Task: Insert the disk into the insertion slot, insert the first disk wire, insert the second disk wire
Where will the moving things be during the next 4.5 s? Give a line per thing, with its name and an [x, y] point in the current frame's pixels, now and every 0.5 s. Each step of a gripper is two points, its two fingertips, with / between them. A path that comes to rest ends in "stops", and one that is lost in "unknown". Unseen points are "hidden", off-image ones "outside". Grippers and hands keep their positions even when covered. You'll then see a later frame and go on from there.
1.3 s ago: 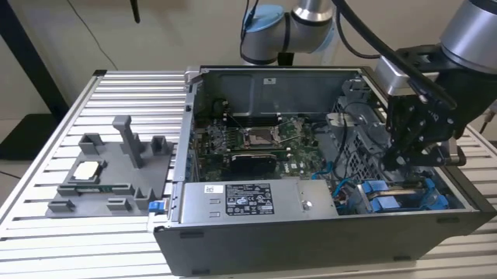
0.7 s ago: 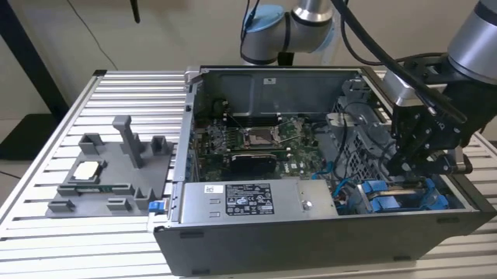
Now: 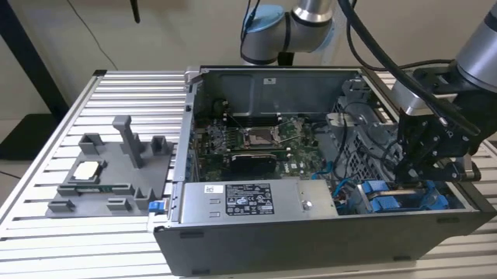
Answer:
gripper: [401, 174]/[403, 178] [403, 175]/[405, 179] [403, 176]/[405, 179] [403, 176]/[405, 179] [402, 176]/[404, 180] [400, 178]/[402, 182] [404, 169]/[409, 177] [411, 159]/[416, 167] [416, 152]/[422, 160] [416, 152]/[422, 160]

